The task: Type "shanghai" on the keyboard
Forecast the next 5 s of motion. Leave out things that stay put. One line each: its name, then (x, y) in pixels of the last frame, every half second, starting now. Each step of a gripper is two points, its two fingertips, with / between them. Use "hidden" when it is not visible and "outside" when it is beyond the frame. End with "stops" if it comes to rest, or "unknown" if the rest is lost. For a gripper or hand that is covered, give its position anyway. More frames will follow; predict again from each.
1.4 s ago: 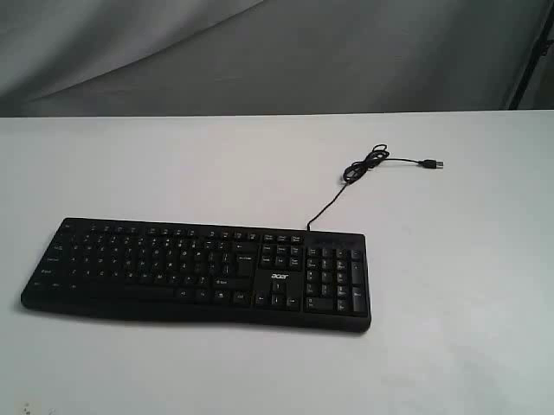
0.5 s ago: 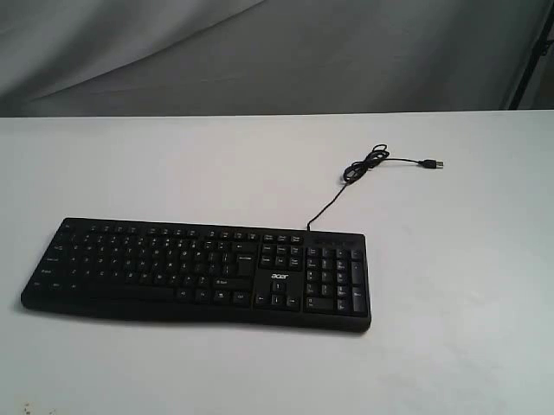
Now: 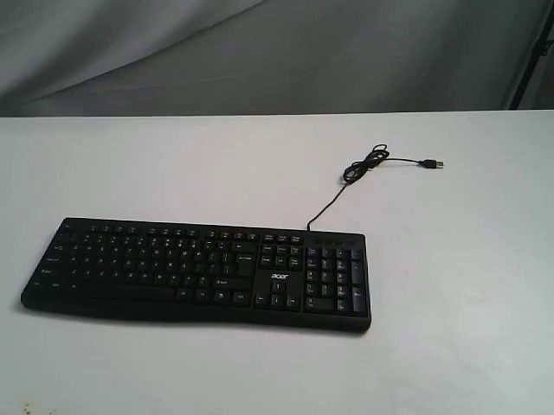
robot's right gripper: outside outside (318, 157)/(318, 157) (132, 175)/(132, 175) (82, 243)/(82, 243) (68, 242)/(68, 242) (72, 249)/(72, 249) (77, 256)/(77, 256) (76, 258)/(76, 258) (84, 231)/(84, 231) (127, 256)/(127, 256)

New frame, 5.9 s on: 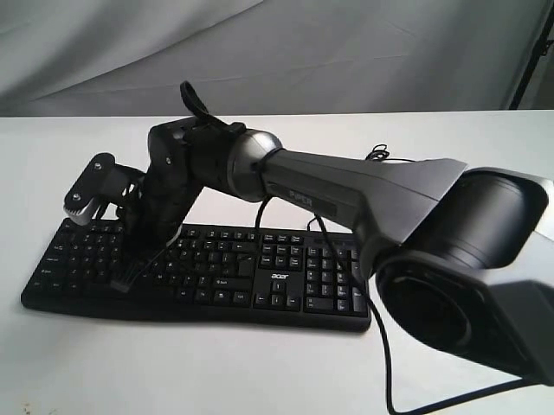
robot's right gripper: (132, 252)/(132, 252) (131, 256)/(131, 256) (132, 258)/(132, 258) (71, 218)/(71, 218) (55, 236)/(55, 236) (55, 248)/(55, 248) (60, 253)/(60, 253) (64, 253)/(64, 253) (89, 231)/(89, 231) (142, 258)/(142, 258) (136, 266)/(136, 266)

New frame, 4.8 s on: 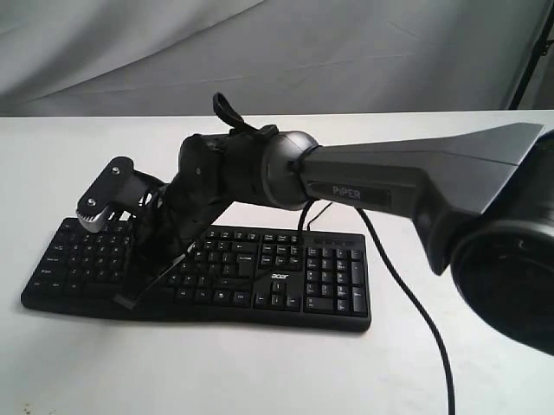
robot's right gripper: (135, 262)/(135, 262) (137, 269)/(137, 269) (138, 270)/(138, 270) (123, 245)/(123, 245) (120, 253)/(120, 253) (121, 259)/(121, 259) (131, 250)/(131, 250) (133, 253)/(133, 253) (135, 259)/(135, 259) (117, 233)/(117, 233) (48, 228)/(48, 228)

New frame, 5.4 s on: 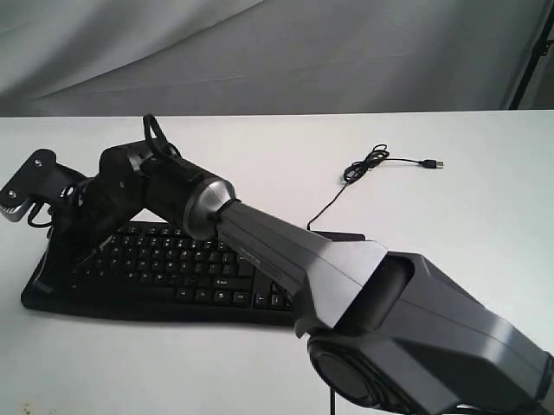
robot's right gripper: (53, 246)/(53, 246) (57, 253)/(57, 253) (62, 256)/(62, 256) (63, 254)/(63, 254) (71, 231)/(71, 231) (115, 237)/(115, 237) (154, 244)/(154, 244) (165, 243)/(165, 243) stops

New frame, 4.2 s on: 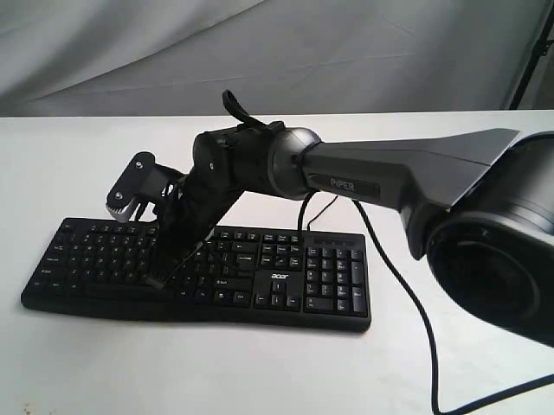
robot's right gripper: (164, 245)/(164, 245) (165, 248)/(165, 248) (162, 240)/(162, 240) (163, 211)/(163, 211) (278, 217)/(278, 217) (309, 222)/(309, 222) (409, 15)/(409, 15) outside outside outside outside

